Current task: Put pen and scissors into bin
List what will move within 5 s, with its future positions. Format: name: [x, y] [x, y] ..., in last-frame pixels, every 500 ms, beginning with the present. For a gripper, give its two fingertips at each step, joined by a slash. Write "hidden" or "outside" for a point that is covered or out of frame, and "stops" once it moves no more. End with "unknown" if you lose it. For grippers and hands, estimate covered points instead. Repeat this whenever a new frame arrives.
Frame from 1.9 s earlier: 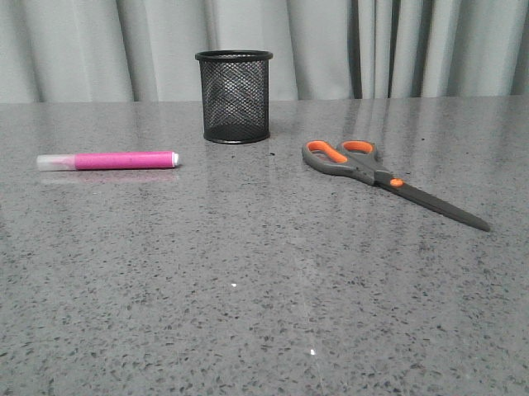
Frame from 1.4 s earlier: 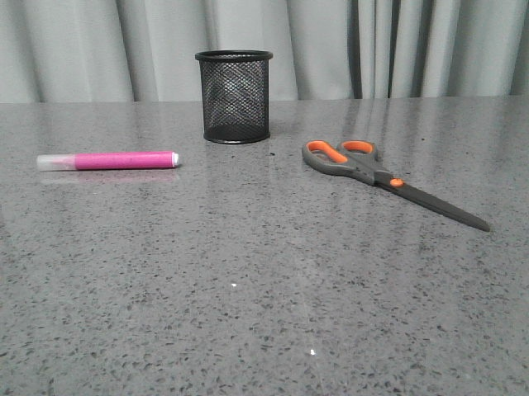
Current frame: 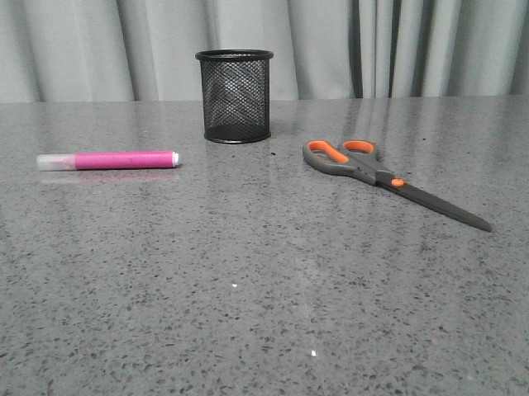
pink pen: [108, 161] [108, 161] [108, 161] [107, 161] [105, 161] [104, 161] [120, 22] [222, 3] [236, 37] [245, 66] [244, 76]
robot's left gripper: outside outside outside [74, 76]/[87, 89] [124, 148]/[121, 165] [121, 164]/[120, 168] outside outside [248, 6]/[255, 6] outside outside

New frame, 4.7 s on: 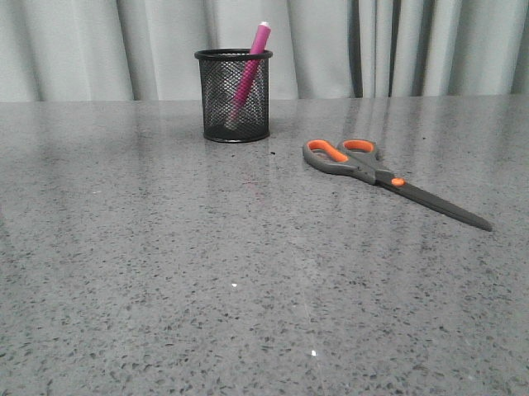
pink pen: [247, 76] [241, 76] [245, 78] [243, 79] [239, 81] stops
gray and orange scissors: [384, 178] [384, 178] [384, 178] [384, 178] [384, 178] [383, 174] [386, 97] [334, 7] [241, 3] [218, 18] [221, 41]
robot's right gripper: outside outside [405, 79]/[446, 75] [372, 171]/[411, 164] [354, 177]/[391, 165] [363, 181]/[379, 175] [370, 84]/[387, 81] outside outside outside [203, 20]/[220, 18]

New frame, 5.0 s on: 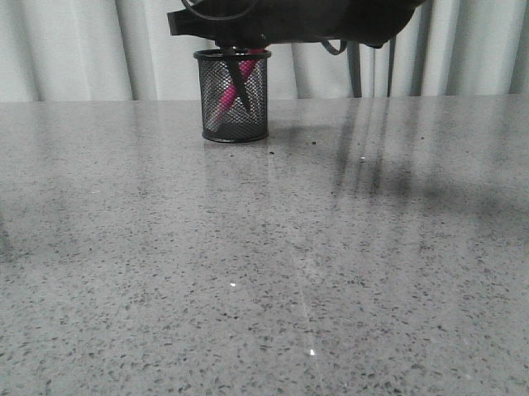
gray and orange scissors: [221, 41] [222, 55] [223, 56] [218, 63] stops
robot's right gripper: [203, 20]/[220, 18] [206, 38]/[223, 35] [203, 38]/[226, 34] outside outside outside stops

